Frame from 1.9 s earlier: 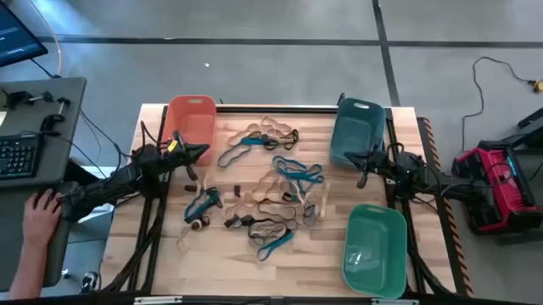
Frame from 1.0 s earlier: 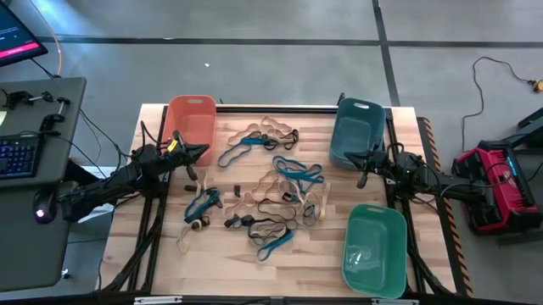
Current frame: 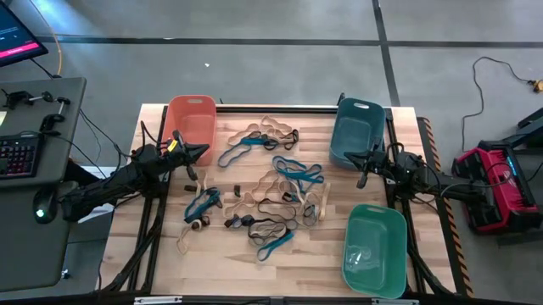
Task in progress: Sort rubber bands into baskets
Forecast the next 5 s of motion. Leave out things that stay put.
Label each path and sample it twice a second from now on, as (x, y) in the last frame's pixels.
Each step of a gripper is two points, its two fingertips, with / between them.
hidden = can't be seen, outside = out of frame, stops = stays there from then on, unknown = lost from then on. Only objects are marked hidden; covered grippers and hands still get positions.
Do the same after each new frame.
robot's right gripper: (344, 154)/(344, 154) (344, 154)/(344, 154) (344, 154)/(344, 154) (344, 153)/(344, 153) (348, 147)/(348, 147) (347, 152)/(347, 152) (347, 151)/(347, 151) (333, 153)/(333, 153) (304, 168)/(304, 166) (291, 187)/(293, 180) (292, 189)/(294, 183)

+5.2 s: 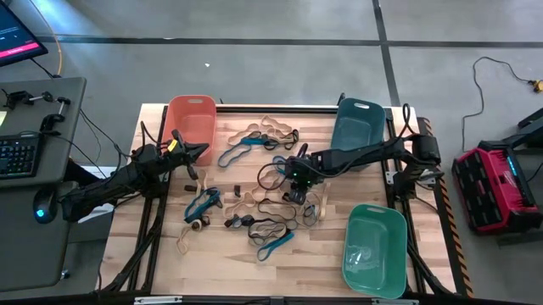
tan rubber band: (291, 188) (291, 188) (291, 188) (291, 188) (291, 188) (292, 187) (294, 186) hidden hidden hidden (346, 133)
robot's right gripper: (292, 188)/(295, 182) (292, 181)/(294, 175) (289, 183)/(290, 176) (294, 187)/(297, 181) (293, 184)/(297, 178) (295, 186)/(298, 182) (288, 175)/(288, 175) (310, 151)/(310, 151) (339, 122)/(339, 122) (349, 118)/(349, 118) (342, 120)/(342, 120)

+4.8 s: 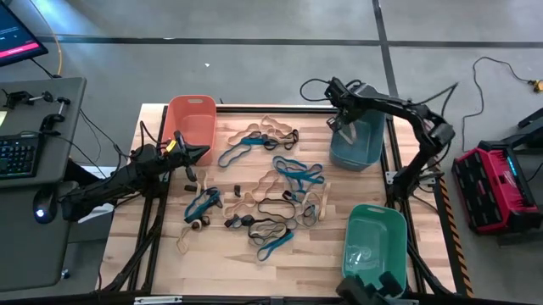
robot's right gripper: (347, 119)/(347, 119) (337, 122)/(337, 122) (337, 130)/(337, 130) (350, 130)/(350, 130) (351, 130)/(355, 127) (334, 138)/(334, 138) (330, 162)/(330, 162) (343, 162)/(343, 162) (349, 160)/(349, 160) (330, 177)/(330, 177) (304, 209)/(306, 204)

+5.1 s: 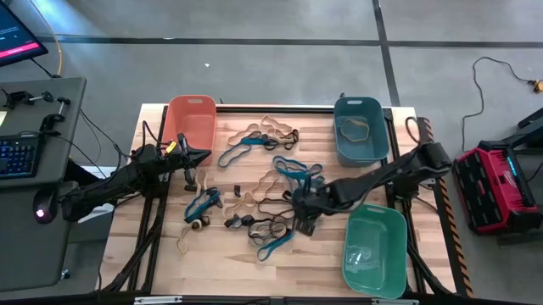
tan rubber band: (269, 232) (269, 232) (269, 232) (269, 232) (269, 231) (271, 227) (291, 202) (326, 167) (357, 148) (360, 146) hidden
robot's left gripper: (211, 152)/(211, 152) (211, 152)/(211, 152) (211, 152)/(211, 152) (211, 152)/(211, 152) (211, 152)/(211, 152) (213, 159)/(213, 159) (215, 168)/(215, 168) (216, 170)/(216, 170) (216, 168)/(216, 168) (216, 172)/(216, 172) (218, 185)/(218, 185)
robot's right gripper: (297, 215)/(299, 208) (283, 232)/(282, 224) (283, 236)/(282, 229) (283, 235)/(282, 235) (276, 227)/(276, 227) (281, 204)/(281, 204) (306, 163)/(306, 163) (344, 130)/(344, 130) (354, 127)/(354, 127) (350, 130)/(355, 127) (337, 129)/(338, 129)

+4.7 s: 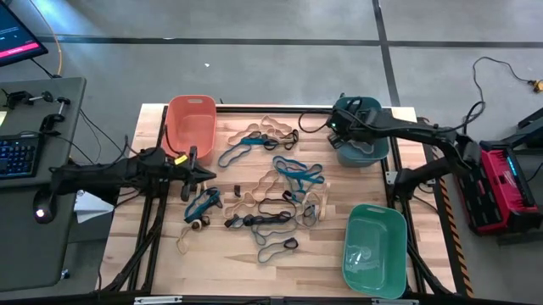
tan rubber band: (187, 236) (187, 236) (187, 236) (187, 236) (187, 236) (193, 232) (198, 228) (204, 224) (245, 204) (261, 191) (265, 186)
robot's left gripper: (217, 177)/(217, 177) (221, 195)/(221, 195) (204, 221)/(204, 221) (198, 217)/(197, 221) (196, 222)/(195, 226) (198, 221)/(197, 225) (200, 221)/(200, 221) (224, 209)/(224, 209) (253, 197)/(253, 197) (261, 187)/(261, 187) (263, 186)/(263, 186)
robot's right gripper: (344, 129)/(349, 125) (334, 133)/(334, 133) (328, 143)/(328, 143) (326, 143)/(326, 143) (326, 143)/(326, 143) (326, 143)/(326, 143) (326, 143)/(326, 143) (320, 149)/(320, 149) (297, 174)/(298, 172) (263, 199)/(265, 191) (254, 200)/(256, 189)

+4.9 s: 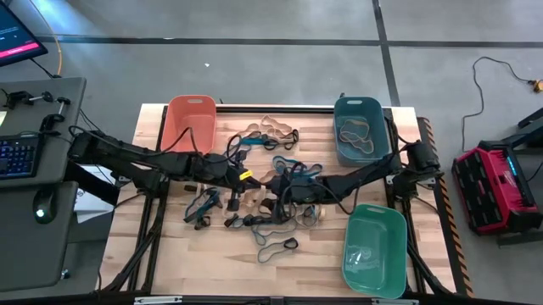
tan rubber band: (265, 186) (266, 185) (268, 184) (301, 158) hidden (349, 147) (350, 148) (351, 145) stops
robot's left gripper: (263, 185)/(263, 185) (264, 186)/(264, 189) (265, 183)/(263, 193) (257, 180)/(256, 190) (250, 175)/(248, 185) (247, 177)/(246, 187) (246, 178)/(244, 187) (241, 180)/(240, 189) (230, 194)/(228, 203) (228, 210)/(224, 218) (227, 214)/(223, 220)
robot's right gripper: (254, 201)/(256, 188) (256, 192)/(256, 191) (267, 181)/(267, 181) (305, 148)/(305, 148) (347, 122)/(347, 122) (357, 130)/(357, 130) (355, 133)/(362, 130) (340, 125)/(341, 124) (317, 139)/(317, 139) (313, 148)/(313, 148) (313, 148)/(313, 148)

